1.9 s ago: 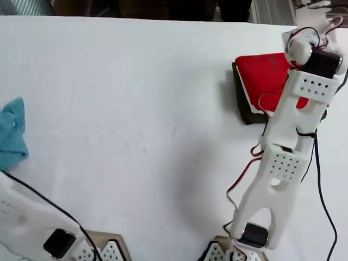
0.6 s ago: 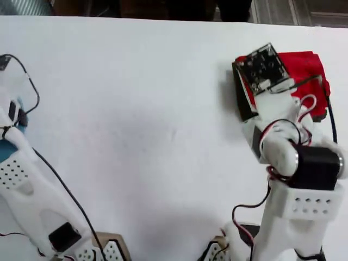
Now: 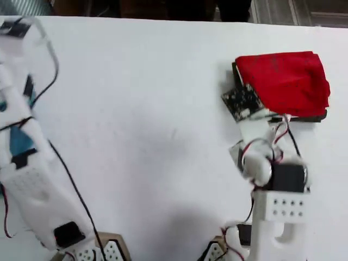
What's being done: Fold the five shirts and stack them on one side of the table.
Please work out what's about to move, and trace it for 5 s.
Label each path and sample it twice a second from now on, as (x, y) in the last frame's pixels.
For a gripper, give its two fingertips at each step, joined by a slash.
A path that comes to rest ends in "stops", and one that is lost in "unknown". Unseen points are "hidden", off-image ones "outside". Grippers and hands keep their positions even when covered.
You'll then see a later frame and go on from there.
teal shirt: (14, 129) (79, 91) (107, 96) (83, 123) (78, 134) (76, 135) (81, 127) (85, 124) (88, 123) stops
left gripper: (23, 98)/(27, 96) (78, 45)/(82, 46) (57, 13)/(63, 13) (19, 83)/(24, 82) (4, 122)/(15, 115) outside outside (10, 123)/(26, 113) outside outside outside
right gripper: (238, 153)/(255, 145) (233, 173)/(248, 164) (228, 174)/(243, 166) (200, 165)/(214, 153) (135, 137)/(150, 125) (113, 132)/(120, 126) (128, 91)/(132, 88) (137, 87)/(149, 80) (108, 112)/(121, 100) (80, 159)/(89, 144) (80, 169)/(84, 163)

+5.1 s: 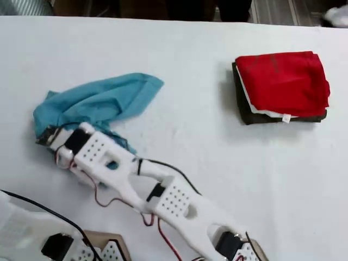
teal shirt: (90, 121) (108, 122) (133, 114) (133, 118) (133, 118) (132, 118) (131, 118) (130, 116) (107, 118) (89, 119) (90, 119)
left gripper: outside outside outside (2, 122)/(18, 114) (43, 115)/(61, 109) (76, 110)/(91, 105) (84, 105)/(94, 101) (77, 92)/(81, 91) (34, 115)/(37, 113) (2, 135)/(4, 132) (7, 141)/(11, 137)
right gripper: (82, 169)/(85, 165) (154, 108)/(158, 105) (194, 66)/(198, 64) (183, 74)/(201, 66) (157, 105)/(175, 94) (191, 113)/(210, 104) (201, 127)/(220, 117) (200, 131)/(220, 122) (176, 114)/(194, 107) (152, 102)/(168, 95) (132, 106)/(144, 99)

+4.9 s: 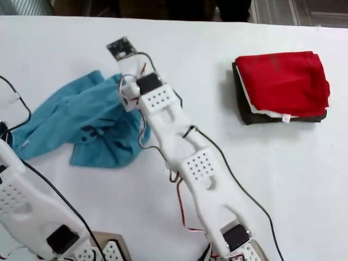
teal shirt: (90, 119) (90, 119) (88, 119) (87, 119) (86, 119) (88, 118) (98, 115) (140, 127) (156, 146) (150, 154) (151, 156)
left gripper: (8, 141)/(11, 138) (6, 140)/(9, 137) (1, 120)/(4, 117) outside outside outside (0, 129)/(3, 126) (29, 134)/(33, 132) (53, 149)/(57, 147) (54, 161)/(59, 159) (53, 163)/(58, 161)
right gripper: (129, 105)/(143, 98) (142, 108)/(147, 105) (136, 94)/(152, 85) (138, 99)/(151, 92) (140, 100)/(147, 96) (143, 89)/(147, 86) (155, 77)/(160, 74) (205, 92)/(210, 89) (219, 137)/(225, 134) (215, 163)/(228, 158) (206, 154)/(223, 146)

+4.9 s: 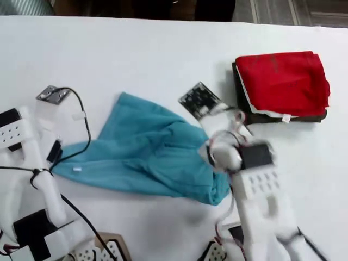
teal shirt: (151, 156) (151, 156) (151, 156) (151, 156) (151, 155) (160, 143) (164, 128) (176, 138) (174, 164) (168, 185) (172, 193)
left gripper: (53, 164)/(58, 162) (53, 163)/(58, 160) (56, 157)/(60, 154) (57, 157)/(61, 155) (57, 157)/(61, 155) (51, 147)/(55, 145) (34, 121)/(39, 119) (20, 123)/(26, 122) (7, 135)/(13, 135) (0, 144)/(4, 144) (0, 150)/(4, 150)
right gripper: (209, 156)/(226, 147) (195, 148)/(212, 142) (198, 151)/(210, 147) (200, 148)/(208, 145) (201, 140)/(206, 138) (213, 109)/(219, 106) (233, 82)/(240, 79) (275, 105)/(288, 101) (307, 154)/(322, 152) (331, 189)/(342, 188) outside

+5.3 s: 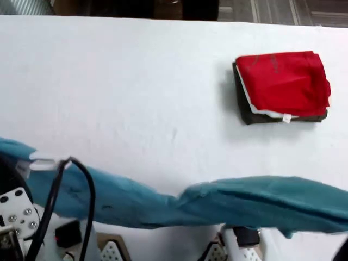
teal shirt: (173, 200) (173, 202) (174, 210) (160, 150) (136, 104) (142, 109) (142, 123) (142, 130) (142, 134) (142, 137) (142, 138)
left gripper: (0, 154)/(4, 154) (0, 147)/(4, 147) (0, 166)/(4, 166) (7, 110)/(12, 110) (38, 49)/(43, 49) (57, 62)/(61, 62) (66, 91)/(71, 90) (62, 108)/(67, 107) (57, 125)/(64, 124) (54, 145)/(65, 142) (45, 137)/(65, 134)
right gripper: outside outside outside (280, 87)/(296, 79) (204, 31)/(210, 28) (205, 42)/(210, 40) (201, 77)/(206, 74) (199, 109)/(204, 105) (201, 137)/(207, 133) (204, 160)/(213, 156) (204, 154)/(220, 146)

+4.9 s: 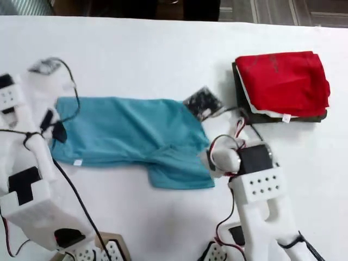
teal shirt: (142, 138) (142, 138) (142, 138) (141, 136) (140, 136) (140, 136) (140, 136) (140, 136) (139, 132) (136, 125) (139, 132)
left gripper: (42, 144)/(64, 140) (55, 112)/(73, 109) (64, 108)/(73, 106) (56, 106)/(66, 103) (44, 101)/(56, 97) (46, 110)/(57, 106) (47, 118)/(58, 115) (46, 122)/(57, 119) (43, 123)/(54, 120) (48, 127)/(59, 124) (56, 134)/(67, 131)
right gripper: (207, 162)/(223, 153) (193, 124)/(208, 117) (192, 110)/(202, 106) (208, 106)/(217, 104) (194, 112)/(206, 107) (179, 142)/(190, 136) (164, 171)/(175, 165) (157, 178)/(162, 175) (167, 150)/(172, 146) (169, 123)/(178, 121) (185, 99)/(197, 99)

